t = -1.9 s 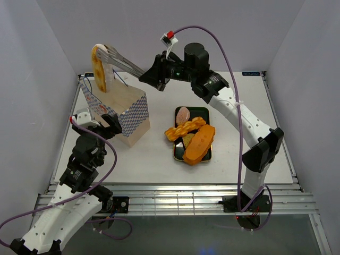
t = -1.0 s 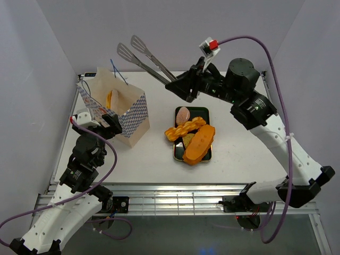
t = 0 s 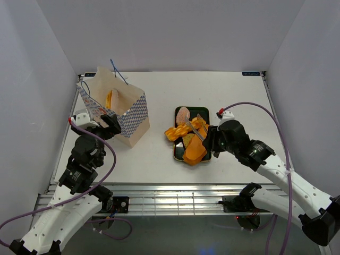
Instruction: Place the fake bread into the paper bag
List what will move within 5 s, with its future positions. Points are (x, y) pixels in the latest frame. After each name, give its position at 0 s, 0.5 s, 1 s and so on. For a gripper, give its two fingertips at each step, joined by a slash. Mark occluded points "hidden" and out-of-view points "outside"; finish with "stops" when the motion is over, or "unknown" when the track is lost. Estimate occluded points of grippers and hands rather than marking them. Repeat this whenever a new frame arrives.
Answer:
metal tongs: (200, 133) (193, 126) (191, 122) (190, 121) (189, 119) (189, 109) (176, 91) (151, 88) (140, 96) (139, 93) (145, 88)
round pink bread: (183, 116) (183, 116) (183, 116) (183, 116) (182, 113) (178, 100) (159, 79) (128, 76) (119, 90) (121, 100) hidden
robot's right gripper: (203, 143)/(211, 142) (195, 133)/(204, 133) (192, 129)/(201, 130) (192, 128)/(200, 129) (189, 129)/(197, 130) (190, 121)/(196, 122) (185, 101)/(190, 100) (160, 102)/(164, 99) (149, 108)/(155, 105) (148, 106)/(154, 102) (155, 102)/(161, 98)

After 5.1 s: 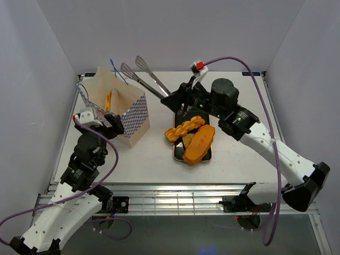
metal tongs: (151, 83) (184, 110) (216, 136) (220, 146) (220, 149) (218, 150) (214, 149) (213, 139) (212, 127) (210, 114) (195, 100)
long orange loaf: (199, 145) (199, 145) (199, 145) (199, 145) (199, 145) (199, 144) (198, 143) (196, 136) (195, 121) (191, 105) (173, 93)
robot's right gripper: (160, 100)/(167, 96) (192, 121)/(199, 118) (215, 146)/(224, 146) (218, 153)/(225, 156) (219, 157)/(225, 160) (213, 155)/(219, 159) (211, 155)/(215, 158) (212, 146)/(215, 148) (212, 138)/(216, 140) (213, 124)/(216, 125) (199, 113)/(203, 112)

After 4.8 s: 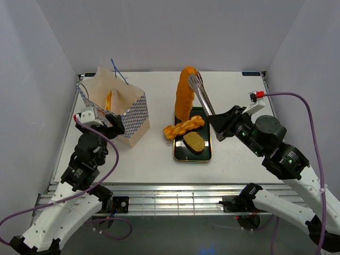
metal tongs: (205, 104) (176, 95) (155, 76) (144, 68) (146, 70) (148, 72) (167, 89) (189, 121) (194, 142) (185, 149) (181, 154)
long orange loaf: (185, 94) (150, 90) (128, 73) (116, 69) (114, 80) (113, 91) (112, 98) stops
robot's right gripper: (207, 116)/(211, 117) (181, 109)/(185, 108) (166, 88)/(169, 85) (152, 87)/(156, 85) (145, 95)/(149, 92) (141, 90)/(146, 87) (177, 102)/(183, 98) (202, 145)/(208, 144) (198, 152)/(204, 150) (191, 159)/(197, 156) (184, 161)/(191, 156)

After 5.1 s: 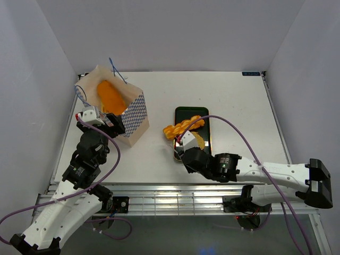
metal tongs: (180, 155) (179, 152) (180, 149) (181, 145) (182, 135) (178, 134) (175, 138) (174, 141) (173, 142) (173, 141) (174, 130)
braided golden bread: (183, 127) (183, 127) (187, 125) (187, 124) (183, 124) (183, 124) (183, 124) (183, 124) (183, 124) (184, 122) (180, 111)
robot's right gripper: (185, 161)/(191, 156) (185, 161)/(192, 156) (187, 158)/(190, 155) (187, 154)/(190, 151) (187, 142)/(191, 140) (183, 145)/(189, 141) (182, 148)/(188, 142) (179, 153)/(185, 146) (179, 154)/(184, 147) (181, 149)/(183, 147) (183, 140)/(185, 138)

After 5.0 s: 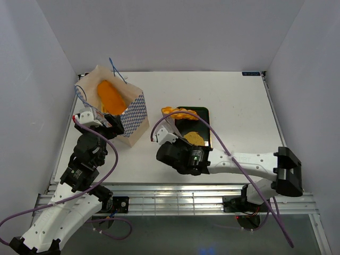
metal tongs: (173, 132) (181, 111) (159, 106) (135, 110) (135, 109) (143, 104) (184, 97) (217, 109) (225, 129) (226, 135) (225, 135)
braided golden bread: (180, 114) (173, 86) (128, 73) (105, 83) (106, 106) (110, 111) stops
robot's right gripper: (182, 142)/(185, 139) (190, 123)/(194, 121) (165, 116)/(168, 113) (146, 122)/(149, 118) (142, 123)/(150, 114) (145, 119)/(154, 110) (186, 104)/(196, 101) (216, 120)/(225, 121) (225, 135)/(234, 137) (221, 141)/(230, 144) (220, 142)/(230, 145)

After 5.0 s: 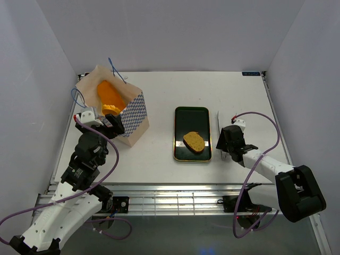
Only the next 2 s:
robot's right gripper: (220, 142)/(230, 145) (218, 143)/(230, 146) (216, 137)/(230, 140) (211, 115)/(228, 115) (216, 118)/(233, 118)

